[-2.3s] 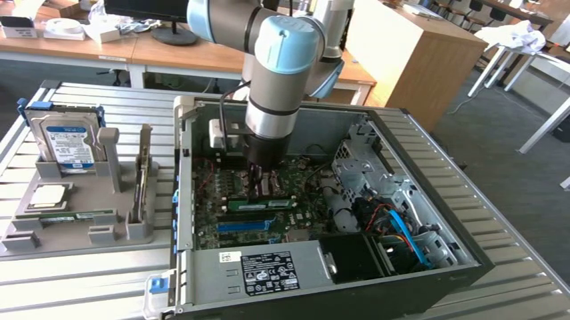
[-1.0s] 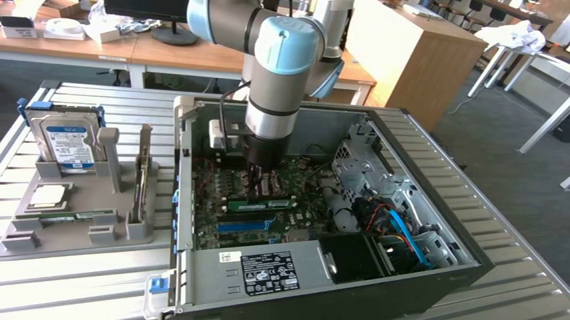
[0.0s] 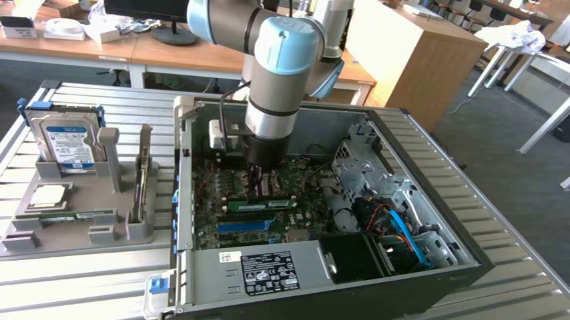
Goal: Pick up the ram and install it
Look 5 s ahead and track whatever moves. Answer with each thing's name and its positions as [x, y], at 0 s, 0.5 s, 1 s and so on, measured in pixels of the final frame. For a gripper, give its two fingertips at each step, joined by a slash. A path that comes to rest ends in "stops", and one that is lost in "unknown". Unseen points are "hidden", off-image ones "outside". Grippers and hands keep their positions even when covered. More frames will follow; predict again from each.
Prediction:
gripper: [252, 204]/[252, 204] [252, 204]/[252, 204] [251, 204]/[252, 204] [251, 204]/[252, 204] [251, 204]/[252, 204] [251, 204]/[251, 204] [252, 203]/[252, 203] [252, 200]/[252, 200] [254, 195]/[254, 195] [255, 190]/[255, 190] [256, 184]/[256, 185]

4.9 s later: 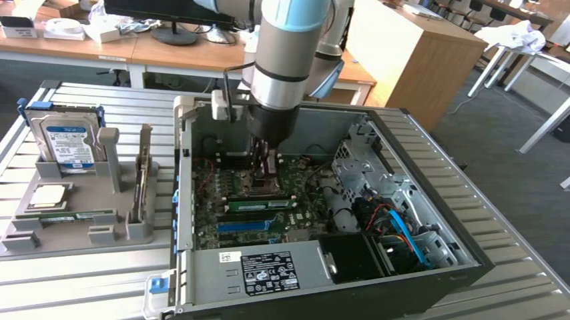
gripper: [256, 185]/[256, 186] [258, 180]/[258, 180] [259, 174]/[259, 174] [260, 169]/[260, 169] [261, 165]/[261, 165] [262, 162]/[262, 162] [263, 157]/[263, 157] [264, 154]/[264, 154] [264, 154]/[264, 154] [266, 154]/[266, 154] [271, 154]/[271, 154]

